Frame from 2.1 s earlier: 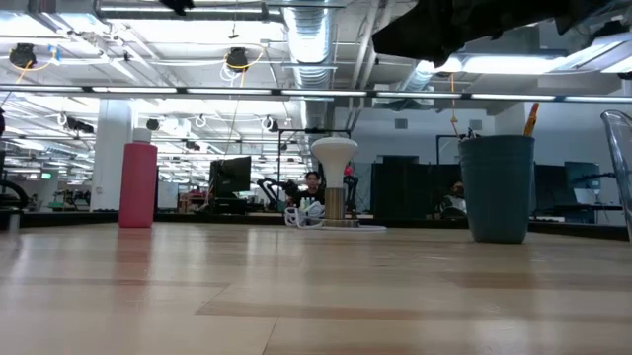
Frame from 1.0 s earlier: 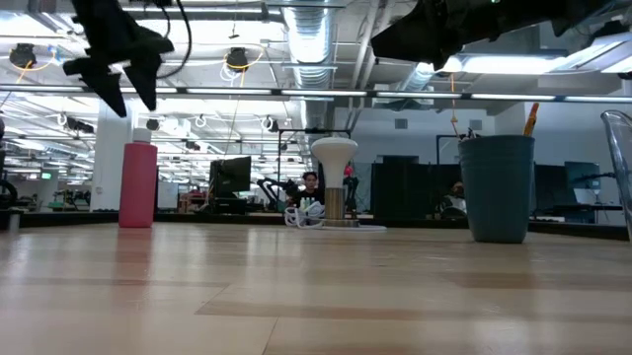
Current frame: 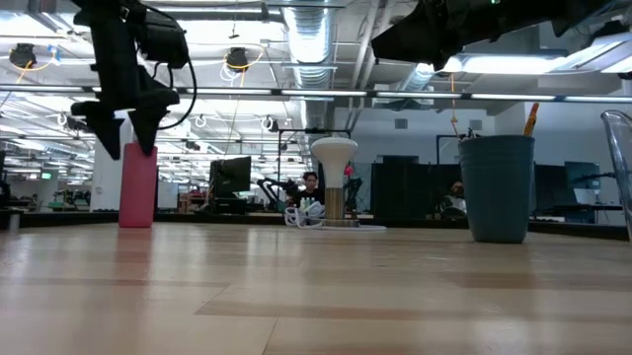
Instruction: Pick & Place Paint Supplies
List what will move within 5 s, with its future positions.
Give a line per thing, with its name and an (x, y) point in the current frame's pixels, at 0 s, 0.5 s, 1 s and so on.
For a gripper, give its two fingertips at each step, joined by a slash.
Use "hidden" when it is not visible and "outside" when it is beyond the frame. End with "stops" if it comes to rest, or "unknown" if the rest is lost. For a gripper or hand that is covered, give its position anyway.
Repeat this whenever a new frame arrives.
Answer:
pink paint bottle: (138, 180) (138, 180) (142, 175) (150, 163) (168, 143) (226, 94) (311, 41) (386, 6) hidden hidden hidden
robot's left gripper: (117, 155)/(145, 154) (133, 157)/(160, 154) (134, 157)/(157, 155) (133, 166)/(149, 166) (152, 135)/(163, 127) (203, 101)/(209, 85) (280, 39)/(280, 14) outside outside outside outside
robot's right gripper: (370, 46)/(373, 53) (370, 46)/(372, 53) (370, 46)/(372, 53) (370, 47)/(373, 53) (376, 54)/(377, 61) outside outside outside outside outside outside

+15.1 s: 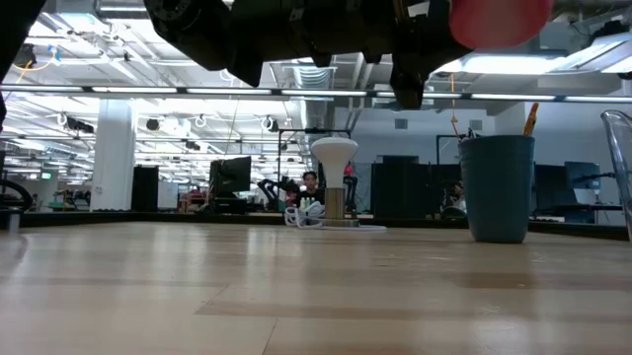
robot's left gripper: outside outside (460, 86)/(475, 8) (352, 46)/(355, 2) (346, 41)/outside (347, 37)/outside (347, 36)/outside stops

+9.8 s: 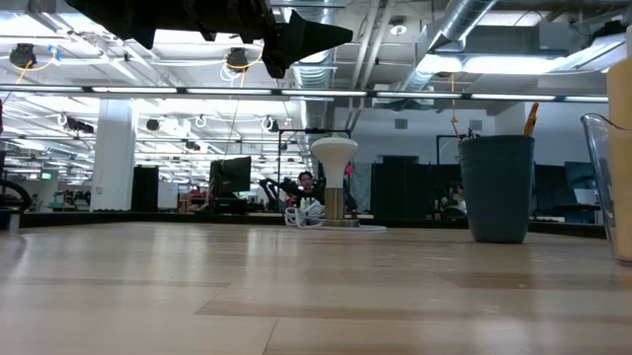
robot's left gripper: (349, 27)/outside (349, 27)/outside (348, 4)/outside outside outside outside outside outside outside outside outside
robot's right gripper: outside outside outside outside outside outside outside outside/(292, 7) stops

